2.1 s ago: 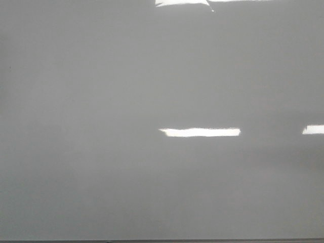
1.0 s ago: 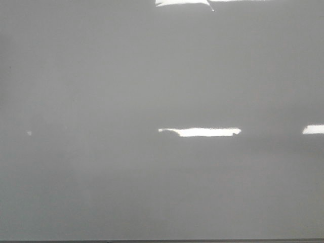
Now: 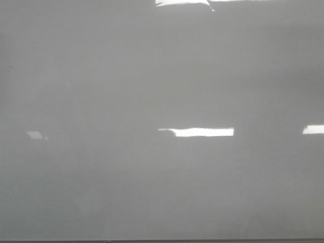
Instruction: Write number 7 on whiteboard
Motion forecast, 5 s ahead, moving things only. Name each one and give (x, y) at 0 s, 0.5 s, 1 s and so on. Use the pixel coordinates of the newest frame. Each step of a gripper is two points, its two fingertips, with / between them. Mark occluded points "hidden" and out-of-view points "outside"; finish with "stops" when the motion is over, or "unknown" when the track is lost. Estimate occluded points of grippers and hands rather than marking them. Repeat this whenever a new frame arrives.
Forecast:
whiteboard marker with taped red piece: hidden hidden hidden hidden hidden hidden hidden hidden (63, 56) (105, 77) (147, 98)
left gripper: outside outside outside outside outside outside outside outside (48, 99)/(62, 86) (89, 123)/(104, 109) (129, 148)/(146, 133)

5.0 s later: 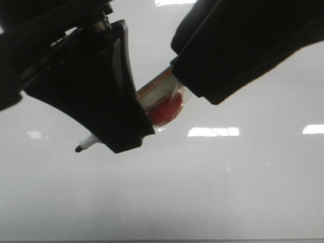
whiteboard marker with taped red piece: (148, 98) (179, 82) (252, 37) (285, 8) (262, 21) (281, 28) (267, 84) (248, 64) (238, 50) (220, 47) (170, 40)
left gripper: (130, 148)/(147, 133) (109, 111)/(126, 95) (47, 36)/(58, 23) (1, 9)/(5, 2) (1, 9)/(6, 2) (2, 9)/(7, 2) (3, 6)/(8, 2) (91, 40)/(104, 23) (214, 143)/(237, 113) (191, 111)/(209, 87) (143, 86)/(157, 68)
right gripper: (198, 91)/(176, 50) (226, 69)/(201, 41) (266, 47)/(241, 23) outside (270, 21)/(263, 9) (302, 21)/(295, 9) (288, 77)/(277, 64) (304, 47)/(271, 22) (307, 32)/(267, 5) (307, 32)/(267, 5) outside

